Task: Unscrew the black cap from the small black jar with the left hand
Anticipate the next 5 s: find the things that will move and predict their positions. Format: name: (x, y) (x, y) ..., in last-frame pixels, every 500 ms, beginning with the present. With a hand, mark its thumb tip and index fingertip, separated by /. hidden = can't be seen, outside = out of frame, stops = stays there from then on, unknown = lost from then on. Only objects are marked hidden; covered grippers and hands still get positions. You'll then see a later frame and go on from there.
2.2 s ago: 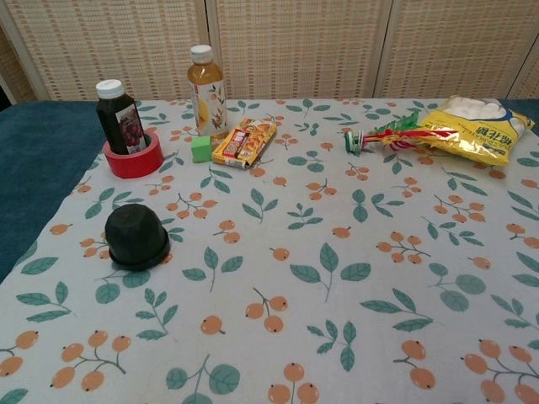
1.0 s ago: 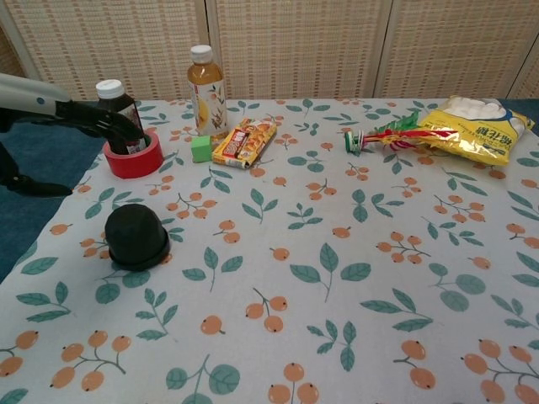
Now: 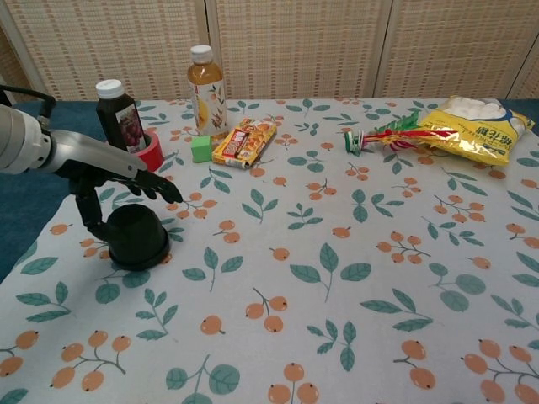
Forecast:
black dome-shaped cap: (136, 235) (136, 235) (135, 235) (132, 239) (129, 240) (128, 236) (122, 188) (113, 104) (147, 153) (160, 153) (126, 113)
round black base tray: (140, 248) (140, 248) (140, 249) (137, 253) (134, 253) (134, 249) (131, 199) (125, 113) (162, 166) (176, 168) (140, 124)
left robot hand: (117, 237)/(181, 201) (117, 243)/(177, 211) (114, 249)/(170, 218) (109, 253)/(160, 224) (106, 253)/(155, 225) (104, 250)/(154, 220) (99, 205)/(149, 171) (94, 124)/(137, 83) (122, 173)/(170, 128) (134, 172)/(182, 130) (105, 132)/(147, 92)

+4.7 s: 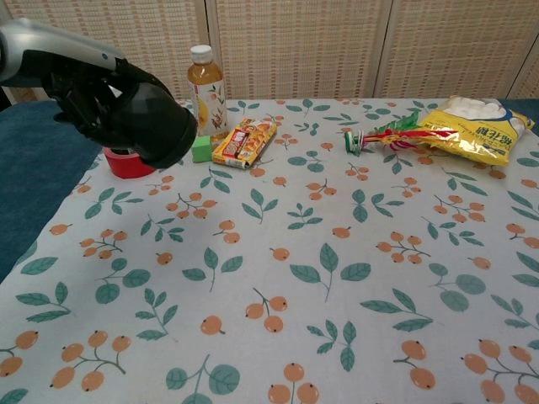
black dome-shaped cap: (152, 124) (108, 106) (109, 131) (120, 168) (115, 193) (119, 215) (123, 217) (127, 217) (132, 215) stops
round black base tray: (168, 137) (121, 115) (122, 141) (134, 180) (126, 204) (128, 225) (130, 227) (133, 227) (137, 226) stops
left robot hand: (129, 142)/(173, 103) (90, 126)/(129, 85) (90, 151)/(132, 111) (99, 186)/(145, 147) (93, 210)/(139, 174) (99, 232)/(142, 198) (103, 235)/(152, 192) (107, 237)/(160, 189) (113, 232)/(168, 183) (113, 226)/(169, 176) (111, 222)/(153, 188)

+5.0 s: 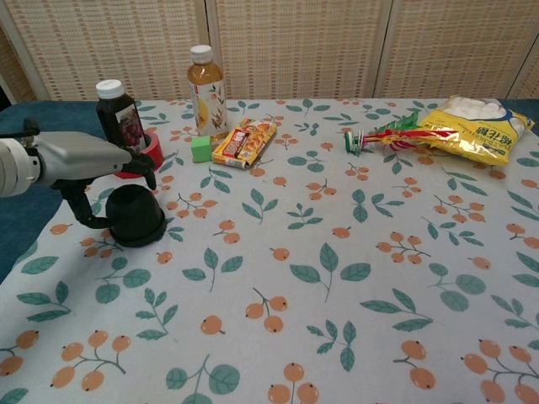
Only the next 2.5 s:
black dome-shaped cap: (134, 213) (140, 208) (97, 176) (71, 201) (69, 208) (69, 208)
left robot hand: (111, 222)/(153, 188) (115, 213)/(154, 180) (71, 181)/(109, 147) (48, 209)/(96, 163) (52, 188)/(97, 131) outside

